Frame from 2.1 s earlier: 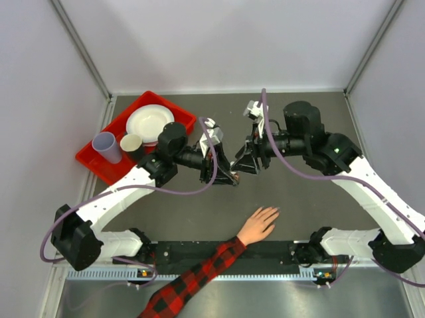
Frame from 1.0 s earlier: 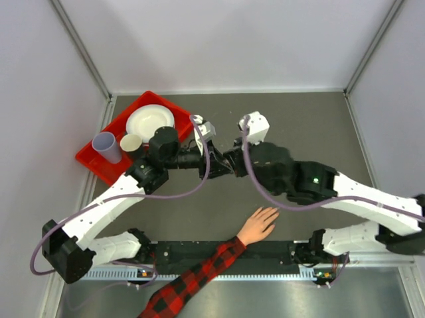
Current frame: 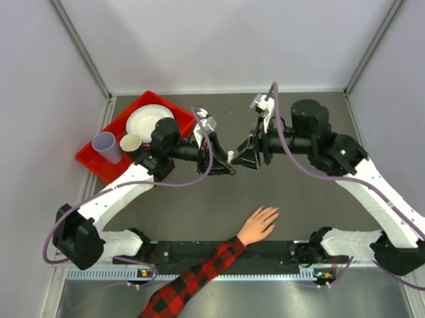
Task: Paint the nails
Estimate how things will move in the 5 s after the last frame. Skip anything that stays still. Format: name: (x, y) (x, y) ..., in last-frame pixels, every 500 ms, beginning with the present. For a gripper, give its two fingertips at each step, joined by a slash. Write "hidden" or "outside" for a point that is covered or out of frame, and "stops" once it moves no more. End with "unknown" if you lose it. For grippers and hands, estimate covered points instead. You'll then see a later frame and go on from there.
nail polish bottle with white cap: (231, 161) (231, 168) hidden (224, 143) (231, 151) (232, 162) (232, 165) (229, 155) (224, 142) (229, 152) (231, 161)
robot's left gripper: (237, 168)/(236, 172) (236, 172)/(235, 176) (235, 164)/(236, 168) (232, 159)/(234, 163) (236, 158)/(236, 162) (237, 172)/(235, 177) (237, 172)/(236, 176) (234, 159)/(234, 163) (228, 147)/(230, 151) (235, 159)/(234, 163) (236, 168)/(234, 172)
robot's right gripper: (231, 160)/(237, 150) (227, 160)/(227, 157) (227, 154)/(229, 153) (228, 150)/(233, 149) (235, 154)/(254, 142) (229, 162)/(232, 152) (227, 159)/(227, 159) (228, 148)/(230, 148) (220, 151)/(239, 146) (234, 150)/(242, 140) (226, 158)/(226, 155)

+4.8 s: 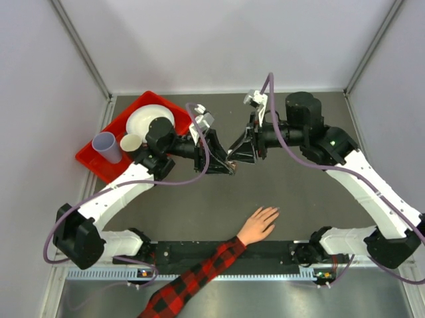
nail polish bottle with white cap: (230, 163) (232, 156) hidden (230, 148) (230, 161) (231, 163) hidden (230, 153) (230, 159) (231, 167) (232, 164)
robot's left gripper: (236, 167)/(235, 171) (236, 159)/(236, 163) (232, 152)/(234, 156) (234, 154)/(235, 158) (236, 166)/(235, 171) (236, 168)/(235, 173) (234, 155)/(236, 160) (228, 149)/(231, 152) (236, 168)/(235, 172) (236, 172)/(233, 177) (236, 156)/(237, 161)
robot's right gripper: (227, 156)/(230, 150) (227, 151)/(227, 150) (228, 143)/(231, 142) (230, 148)/(247, 135) (230, 154)/(232, 145) (226, 154)/(226, 153) (229, 143)/(230, 143) (217, 151)/(239, 142) (230, 156)/(236, 143) (223, 159)/(223, 157) (228, 145)/(231, 144)

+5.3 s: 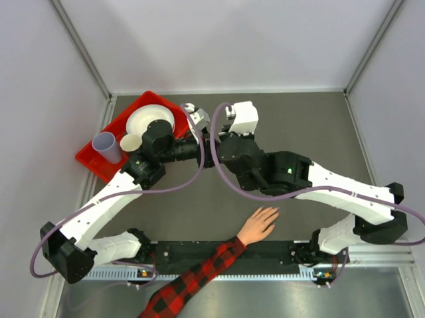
nail polish bottle with white cap: hidden (225, 144) (228, 160) (227, 162) (226, 157) hidden hidden (227, 162) (228, 166) hidden (226, 154)
robot's left gripper: (230, 150)/(232, 154) (230, 149)/(232, 153) (234, 165)/(233, 170) (234, 168)/(232, 173) (232, 158)/(232, 163) (224, 153)/(226, 157) (231, 155)/(232, 160) (234, 167)/(232, 172) (234, 164)/(233, 169) (229, 151)/(231, 156) (230, 153)/(231, 158)
robot's right gripper: (225, 138)/(228, 137) (223, 148)/(240, 135) (228, 157)/(230, 149) (223, 158)/(222, 152) (219, 149)/(219, 148) (220, 146)/(222, 145) (223, 153)/(239, 137) (224, 161)/(226, 152) (222, 155)/(222, 154) (224, 144)/(226, 143) (226, 149)/(240, 135)

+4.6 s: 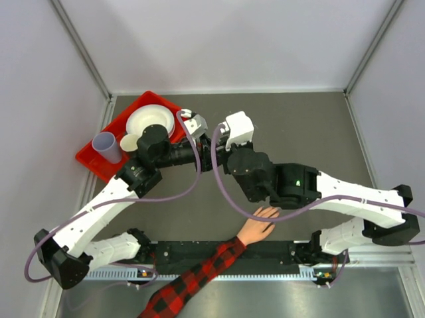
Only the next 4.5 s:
nail polish bottle with white cap: hidden (226, 154) (227, 157) (228, 161) (242, 150) (254, 141) hidden hidden hidden (274, 154)
robot's left gripper: (228, 151)/(230, 156) (231, 156)/(232, 162) (233, 165)/(233, 170) (234, 164)/(233, 170) (223, 142)/(231, 164) (205, 130)/(222, 148) stops
robot's right gripper: (223, 144)/(225, 143) (231, 150)/(242, 137) (225, 154)/(227, 151) (224, 155)/(225, 154) (236, 143)/(236, 142) (280, 137)/(281, 137) (286, 140)/(286, 140) (279, 145)/(280, 146) (274, 148)/(279, 149) (266, 139)/(286, 141)

